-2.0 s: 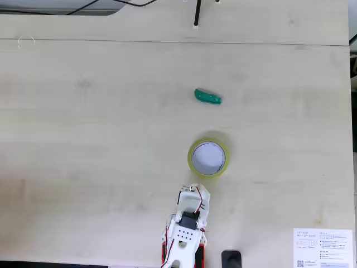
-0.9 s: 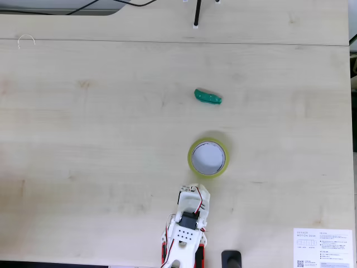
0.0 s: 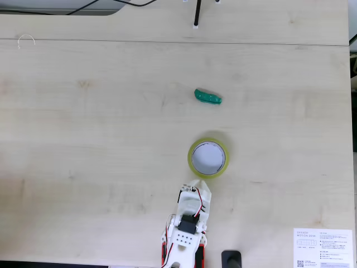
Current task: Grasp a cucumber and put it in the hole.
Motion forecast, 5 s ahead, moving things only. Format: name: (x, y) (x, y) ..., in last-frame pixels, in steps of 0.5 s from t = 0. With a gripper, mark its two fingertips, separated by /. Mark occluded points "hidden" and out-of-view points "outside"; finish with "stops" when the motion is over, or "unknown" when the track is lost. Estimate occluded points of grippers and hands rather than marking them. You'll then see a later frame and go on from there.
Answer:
gripper: (203, 185)/(203, 185) (206, 177)/(206, 177) (212, 159)/(212, 159) (221, 128)/(221, 128) (216, 110)/(213, 111) (211, 100)/(200, 104) (211, 99)/(199, 107) (208, 95)/(196, 105) (208, 94)/(197, 104) (207, 99)/(199, 105) (207, 105)/(201, 110)

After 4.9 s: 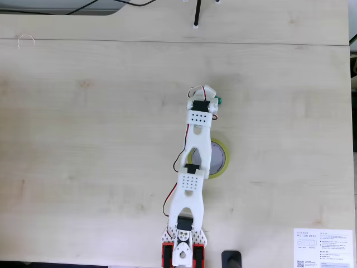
green toy cucumber: (208, 97) (208, 99) (210, 101) (211, 105) (211, 108) (212, 112) (211, 129) (212, 138) (209, 147) hidden hidden
gripper: (208, 104)/(201, 109) (211, 110)/(205, 115) (212, 116)/(208, 119) (212, 122)/(209, 124) (212, 127)/(208, 129) (212, 124)/(208, 127) (215, 136)/(210, 138) (217, 144)/(212, 145) (214, 154)/(209, 154) (215, 150)/(183, 153) (215, 150)/(188, 152)

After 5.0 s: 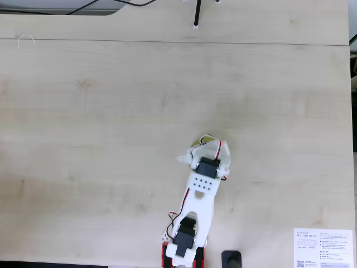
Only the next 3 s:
gripper: (215, 150)/(188, 152) (209, 168)/(199, 168) (204, 182)/(202, 182) (202, 188)/(202, 188) (200, 186)/(200, 186) (197, 188)/(196, 188) (197, 188)/(196, 188)

